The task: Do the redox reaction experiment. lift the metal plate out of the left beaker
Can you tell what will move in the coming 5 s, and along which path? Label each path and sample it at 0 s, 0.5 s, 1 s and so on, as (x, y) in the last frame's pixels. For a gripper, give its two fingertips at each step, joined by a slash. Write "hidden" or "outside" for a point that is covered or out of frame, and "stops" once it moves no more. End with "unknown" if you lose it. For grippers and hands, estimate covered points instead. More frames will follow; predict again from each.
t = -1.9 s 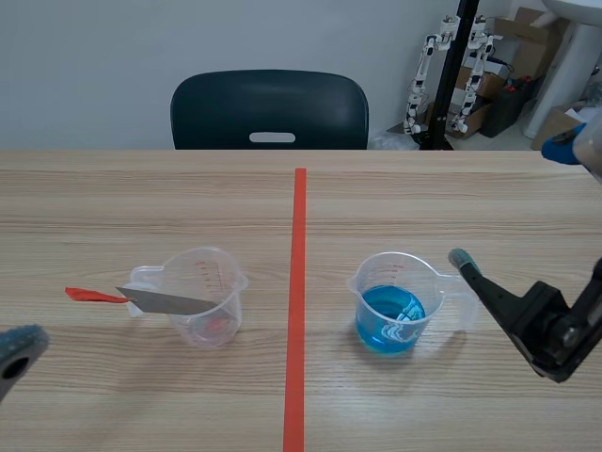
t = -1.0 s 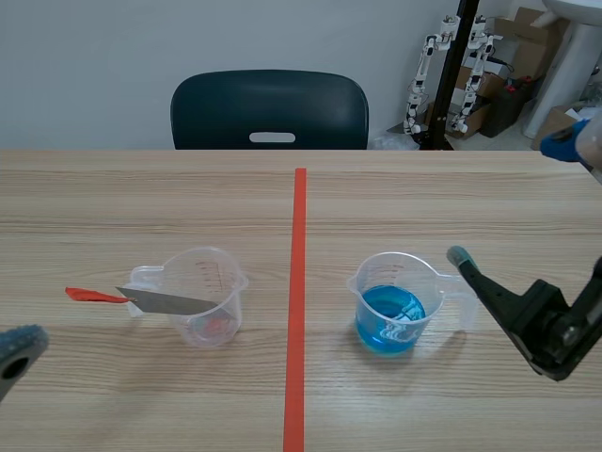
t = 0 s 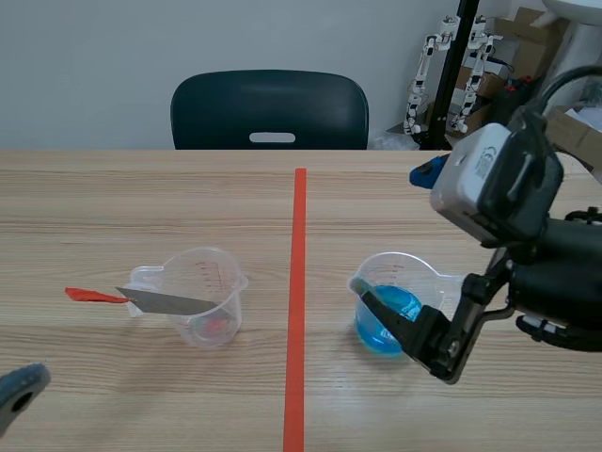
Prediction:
metal plate with red tag: (166, 301) (166, 301) (166, 301) (166, 301) (166, 301) (166, 301) (166, 301) (166, 301) (169, 296) (175, 286) (184, 277)
robot's left gripper: outside/(7, 343) outside outside outside outside/(74, 395) (34, 351)/(120, 395) stops
robot's right gripper: (364, 278)/(419, 180) (284, 317)/(328, 214) (228, 305)/(275, 196) (206, 303)/(249, 205) (168, 314)/(211, 214) (137, 311)/(187, 214) (144, 330)/(191, 238) (141, 310)/(182, 231) (152, 294)/(177, 247) (163, 277)/(169, 264) (175, 258)/(175, 257)

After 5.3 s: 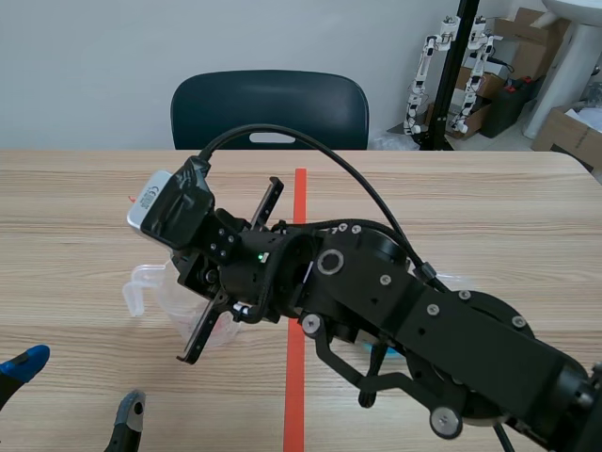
metal plate with red tag: (189, 271) (190, 269) (192, 267) (198, 265) (197, 261) (178, 211) (166, 181) (175, 138) (158, 92) (152, 100) (149, 105)
robot's right gripper: (184, 245)/(185, 244) (183, 246)/(184, 245) (182, 241)/(186, 236) (187, 235)/(189, 234) (186, 231)/(188, 229) (150, 165)/(152, 164) (175, 120)/(177, 119) (181, 65)/(183, 64) (141, 21)/(143, 20) (132, 15)/(135, 14) (130, 27)/(133, 26)

